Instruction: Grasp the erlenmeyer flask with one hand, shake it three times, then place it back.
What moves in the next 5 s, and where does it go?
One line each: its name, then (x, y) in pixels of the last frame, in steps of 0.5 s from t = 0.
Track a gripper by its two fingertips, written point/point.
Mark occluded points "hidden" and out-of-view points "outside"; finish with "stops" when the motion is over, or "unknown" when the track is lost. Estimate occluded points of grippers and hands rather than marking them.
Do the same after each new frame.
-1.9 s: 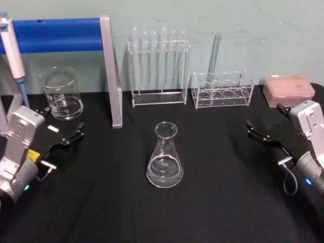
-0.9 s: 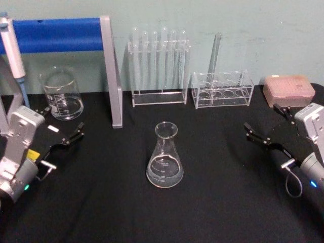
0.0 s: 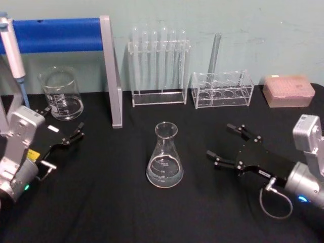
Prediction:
glass Erlenmeyer flask: (165, 158) (165, 158) (165, 158) (165, 158) (165, 158) (165, 158) (165, 158) (165, 158) (169, 141) (173, 125) (196, 101)
robot's right gripper: (212, 153)/(232, 128) (188, 156)/(203, 130) (169, 155)/(183, 130) (156, 150)/(170, 125) (154, 150)/(168, 125) (155, 150)/(168, 125) (155, 148)/(167, 127) (158, 143)/(164, 131) (159, 142)/(165, 131) (166, 110)/(175, 100) (195, 75)/(208, 68)

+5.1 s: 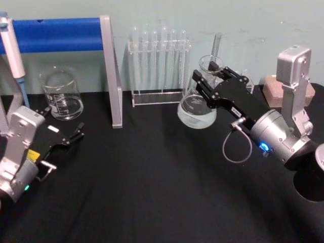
glass Erlenmeyer flask: (202, 96) (200, 102) (148, 135) (127, 154) (183, 122) (208, 106) (185, 116) (157, 127) (174, 120) (223, 103) (217, 104)
robot's right gripper: (199, 74)/(212, 68) (195, 82)/(208, 74) (140, 117)/(149, 105) (116, 138)/(124, 123) (171, 97)/(182, 87) (229, 80)/(243, 74) (195, 90)/(208, 82) (142, 112)/(152, 100) (151, 100)/(163, 90) (222, 78)/(237, 73) (229, 79)/(243, 74)

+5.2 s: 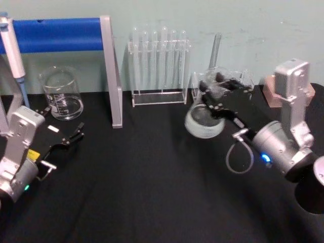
glass Erlenmeyer flask: (209, 106) (179, 115) (159, 120) (220, 102) (230, 100) (201, 110) (166, 120) (166, 122) (164, 130) (164, 142) (164, 155)
robot's right gripper: (205, 85)/(218, 79) (147, 107)/(158, 97) (152, 101)/(163, 91) (222, 79)/(236, 73) (235, 78)/(250, 73) (179, 92)/(191, 85) (161, 101)/(172, 92) (160, 102)/(171, 92) (157, 110)/(167, 99) (157, 128)/(166, 117) (156, 139)/(164, 128)

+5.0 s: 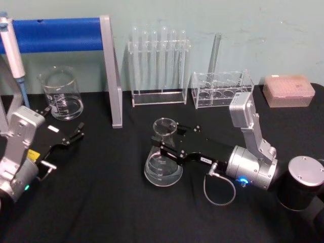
glass Erlenmeyer flask: (164, 155) (162, 161) (162, 164) (161, 166) stops
robot's right gripper: (156, 139)/(164, 128) (154, 145)/(161, 134) (153, 148)/(160, 137) (152, 150)/(159, 139) (152, 151)/(159, 140) (152, 151)/(159, 140) (150, 154)/(160, 139) (148, 159)/(164, 134) (148, 159)/(164, 134) (152, 162)/(168, 136) (166, 168)/(182, 142)

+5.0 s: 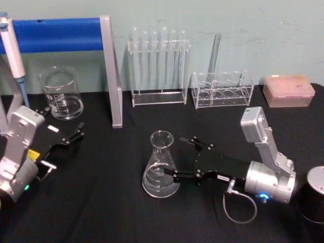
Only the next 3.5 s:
robot's right gripper: (166, 168)/(182, 142) (188, 156)/(206, 133) (195, 125)/(220, 108) (202, 114)/(230, 101) (211, 128)/(238, 117) (209, 132)/(236, 121) stops

